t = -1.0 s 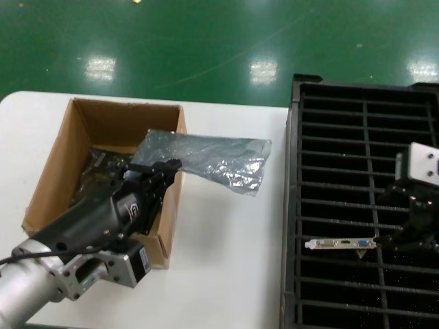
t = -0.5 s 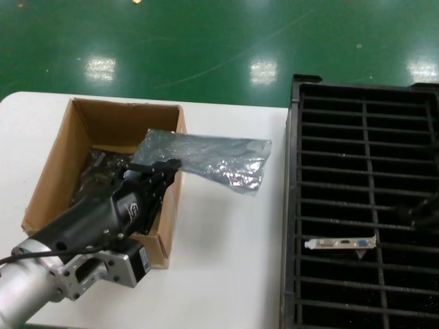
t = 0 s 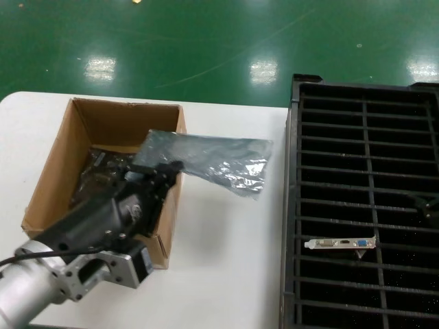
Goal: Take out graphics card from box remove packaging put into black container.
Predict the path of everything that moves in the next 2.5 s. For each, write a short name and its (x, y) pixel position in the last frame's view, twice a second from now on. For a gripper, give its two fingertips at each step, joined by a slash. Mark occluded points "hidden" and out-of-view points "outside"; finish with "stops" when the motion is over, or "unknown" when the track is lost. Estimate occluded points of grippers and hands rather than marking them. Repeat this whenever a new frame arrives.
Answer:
translucent gray antistatic bag: (206, 162) (219, 184) (232, 205) (232, 215) (229, 222) (226, 230)
robot's left gripper: (178, 164)/(180, 169) (213, 191)/(216, 194) (216, 211)/(220, 212) (205, 146)/(219, 147) (121, 60)/(164, 88) (115, 73)/(183, 113)
robot's right gripper: (413, 187)/outside (413, 190)/outside (413, 190)/outside (413, 190)/outside (408, 190)/outside (378, 186)/(434, 138)

